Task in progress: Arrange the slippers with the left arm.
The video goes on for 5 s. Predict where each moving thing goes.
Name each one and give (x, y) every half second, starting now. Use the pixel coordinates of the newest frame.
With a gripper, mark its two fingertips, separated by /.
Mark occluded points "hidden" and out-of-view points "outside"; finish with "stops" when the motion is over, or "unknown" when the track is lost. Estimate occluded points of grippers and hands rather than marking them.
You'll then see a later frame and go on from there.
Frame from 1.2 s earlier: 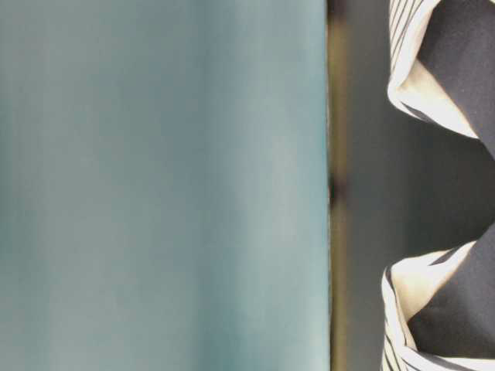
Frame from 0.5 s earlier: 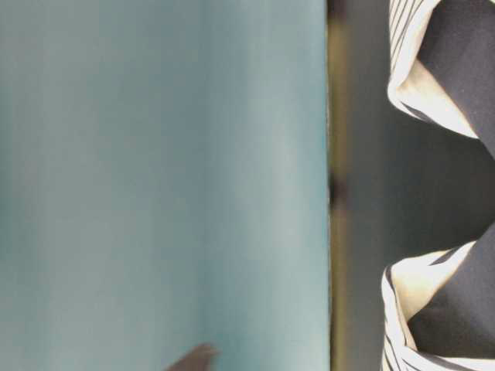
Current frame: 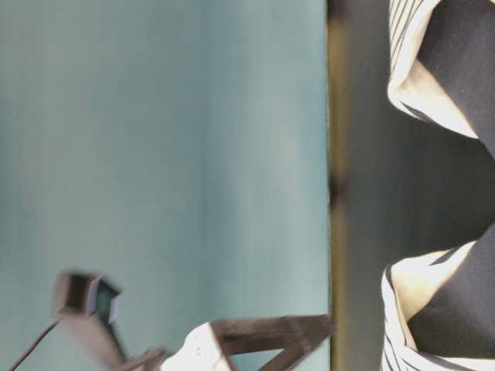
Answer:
striped slipper with navy insole: (444, 311) (444, 311) (441, 317) (394, 293) (400, 266) (433, 261) stops
striped slipper with navy insole: (445, 68) (445, 68) (445, 68) (445, 68) (445, 68) (445, 68) (445, 68) (445, 68) (445, 68) (429, 72) (366, 89)
black two-finger gripper: (335, 326)/(326, 323) (406, 318)/(387, 327) (409, 322)/(398, 324) (355, 284)/(349, 284) (353, 249)/(347, 250) (387, 246)/(381, 247) (420, 252)/(400, 250) (420, 154)/(378, 139) (419, 53)/(368, 29) (418, 40)/(401, 36) (350, 72)/(344, 70)

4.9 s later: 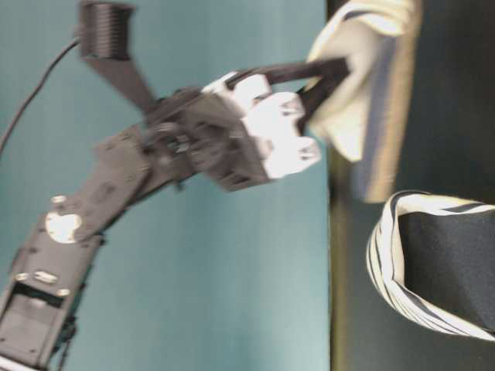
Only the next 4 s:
striped slipper with navy insole: (366, 87) (367, 100) (368, 113) (377, 123) (418, 117) (434, 115) stops
black two-finger gripper: (349, 67)/(343, 66) (354, 89)/(347, 88) (359, 111)/(352, 110) (368, 129)/(360, 129) (394, 127)/(380, 130) (362, 132)/(348, 133) (301, 195)/(280, 190) (270, 289)/(246, 272) outside

